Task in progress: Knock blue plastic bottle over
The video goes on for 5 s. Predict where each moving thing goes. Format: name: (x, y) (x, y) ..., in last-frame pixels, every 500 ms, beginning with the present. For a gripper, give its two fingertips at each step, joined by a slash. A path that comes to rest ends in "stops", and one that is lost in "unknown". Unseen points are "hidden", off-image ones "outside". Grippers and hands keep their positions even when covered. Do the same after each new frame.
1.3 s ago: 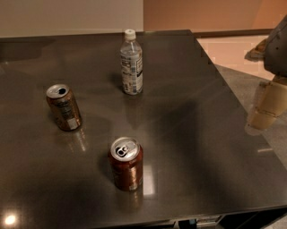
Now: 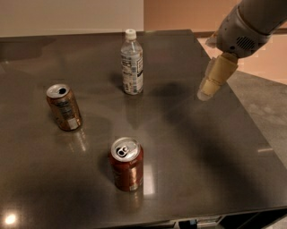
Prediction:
clear plastic bottle with white cap: (132, 65) (132, 65) (132, 65) (132, 65) (132, 65) (132, 65) (132, 65) (136, 62) (143, 57) (155, 57) (163, 62)
robot gripper: (202, 98)/(208, 43) (182, 90)/(190, 41) (161, 82)/(172, 38) (144, 75)/(156, 37) (133, 72)/(146, 37) (127, 69)/(138, 40) (127, 64)/(133, 48) (132, 61)/(138, 45) (141, 56)/(145, 41) (153, 59)/(154, 42) (161, 64)/(160, 47)

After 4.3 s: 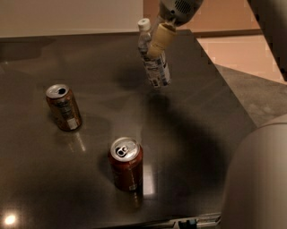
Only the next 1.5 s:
clear plastic bottle with white cap: (153, 56) (161, 60) (166, 69) (169, 76)
robot gripper: (151, 57)/(152, 41) (158, 62)/(158, 45) (164, 71)/(162, 54) (167, 78)/(164, 60)

